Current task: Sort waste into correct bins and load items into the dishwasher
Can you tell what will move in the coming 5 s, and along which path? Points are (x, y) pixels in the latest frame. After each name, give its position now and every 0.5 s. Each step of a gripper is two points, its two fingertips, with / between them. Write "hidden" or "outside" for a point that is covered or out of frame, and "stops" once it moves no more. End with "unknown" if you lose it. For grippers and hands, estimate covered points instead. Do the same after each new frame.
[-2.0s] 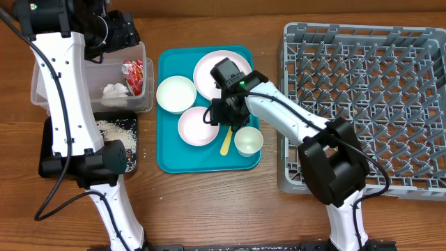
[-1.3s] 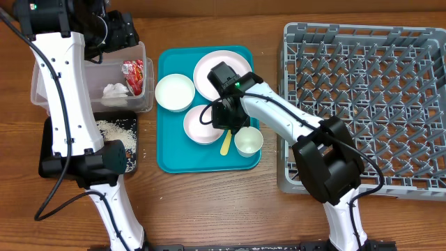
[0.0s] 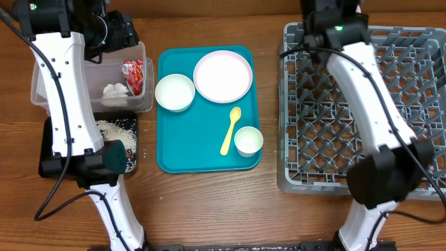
small pink bowl: (344, 18) (336, 28) (329, 35) (327, 38) (311, 49) (301, 59) (301, 63) stops
robot's left gripper: (109, 49)/(138, 39) (112, 49)/(141, 39) (110, 49)/(139, 39) (109, 48)/(139, 39) (108, 47)/(139, 37) (108, 45)/(139, 36) (105, 44)/(138, 34) (101, 44)/(135, 34) stops
robot's right gripper: (358, 25)/(358, 25) (347, 31)/(347, 31) (330, 39)/(330, 39) (338, 41)/(338, 41) (312, 54)/(318, 51) (291, 62)/(310, 54) (236, 66)/(255, 62) (182, 105)/(193, 101) (188, 102)/(203, 103) (192, 100)/(199, 101) (199, 107)/(199, 107)

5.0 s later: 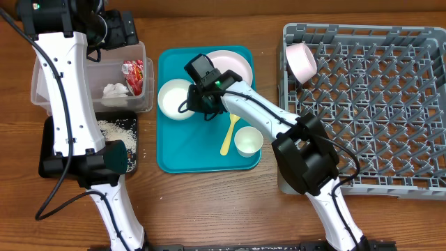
small pink bowl: (301, 63) (301, 63) hidden hidden hidden (301, 63) (301, 63) (302, 61) (303, 59) (305, 57) (307, 54)
white bowl: (178, 99) (194, 109) (305, 78) hidden hidden hidden (339, 85) (328, 90) (315, 97) (304, 102) (303, 100)
robot's left gripper: (100, 47)/(136, 37) (99, 46)/(136, 36) (99, 46)/(136, 35) (98, 40)/(135, 29) (98, 40)/(136, 29) (97, 37)/(135, 26) (97, 36)/(135, 25) (97, 34)/(135, 24) stops
robot's right gripper: (199, 107)/(199, 107) (216, 111)/(216, 111) (343, 77)/(343, 77) (375, 90)/(375, 90) (369, 84)/(369, 84) (356, 83)/(356, 83) (353, 86)/(353, 86) (338, 91)/(338, 91) (314, 114)/(322, 110) (287, 113)/(316, 100) (257, 96)/(279, 93)

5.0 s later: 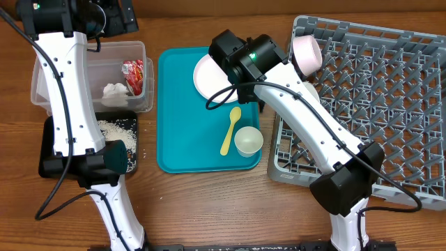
small pink bowl: (307, 54) (307, 54) (307, 54) (307, 55) (304, 59) (300, 64) stops
white bowl: (303, 100) (303, 100) (303, 100) (303, 100) (304, 105) (304, 113) stops
pink plate: (222, 76) (222, 76) (222, 76) (222, 76) (222, 76) (222, 76) (222, 76) (222, 76) (221, 77) (215, 82) (259, 60)
robot's right gripper: (257, 96)/(279, 93) (258, 126)/(259, 125) (268, 138)/(268, 138) (273, 144)/(274, 144) (284, 151)/(285, 151) (254, 118)/(279, 114) (230, 66)/(260, 69) (242, 87)/(253, 89) (245, 93)/(248, 94) (244, 89)/(244, 89) (256, 63)/(256, 63)

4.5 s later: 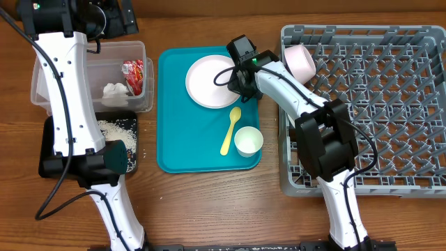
pink plate: (215, 82) (259, 60) (303, 38) (355, 32) (366, 49) (354, 59) (350, 53) (348, 54) (347, 59) (345, 63) (342, 63)
robot's right gripper: (244, 89)/(244, 89) (256, 63)/(256, 63) (336, 36)/(336, 36) (412, 44)/(412, 44) (388, 68)/(388, 68) (380, 69)/(380, 69) (378, 60)/(378, 60) (377, 62)/(377, 63) (380, 58)/(380, 58) (365, 63)/(380, 64) (354, 40)/(395, 42)

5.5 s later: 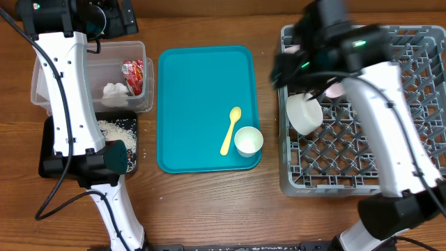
white cup: (248, 142) (248, 142) (248, 142) (248, 142) (248, 142) (248, 142) (248, 140) (242, 122) (237, 58) (245, 51) (250, 47)
robot's left gripper: (96, 34)/(134, 23) (96, 34)/(134, 23) (96, 34)/(134, 23) (100, 22)/(138, 11) (204, 63)/(231, 65) (234, 117)/(254, 126) (231, 135)/(240, 138) (235, 126)/(236, 126) (213, 49)/(213, 49) (222, 41)/(222, 41) (249, 52)/(249, 52)
robot's right gripper: (269, 86)/(293, 86) (221, 107)/(245, 106) (233, 106)/(257, 107) (292, 73)/(324, 81) (328, 75)/(362, 88) (327, 79)/(361, 91) (327, 80)/(361, 93) (325, 80)/(358, 93) (278, 47)/(306, 45) (250, 55)/(260, 37) (241, 58)/(247, 44)

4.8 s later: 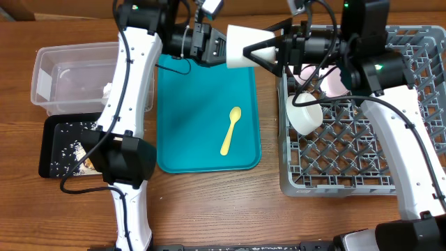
white cup: (250, 47) (252, 48) (276, 51) (326, 73) (329, 102) (333, 131) (330, 145) stops
robot's left gripper: (247, 51)/(247, 51) (249, 54)/(248, 50) (237, 51)/(237, 43) (210, 57)/(226, 54) (188, 64)/(216, 65) (186, 64)/(214, 64) (186, 65)/(214, 64) (182, 63)/(211, 61) (133, 65)/(162, 54) (127, 70)/(157, 59) (130, 70)/(160, 61)
robot's right gripper: (244, 58)/(252, 41) (238, 62)/(243, 47) (276, 49)/(283, 42) (325, 80)/(343, 88) (348, 118)/(373, 129) (334, 131)/(357, 141) (322, 139)/(350, 149) (311, 97)/(339, 107) (238, 97)/(262, 100) (234, 108)/(255, 114) (228, 118)/(238, 121)

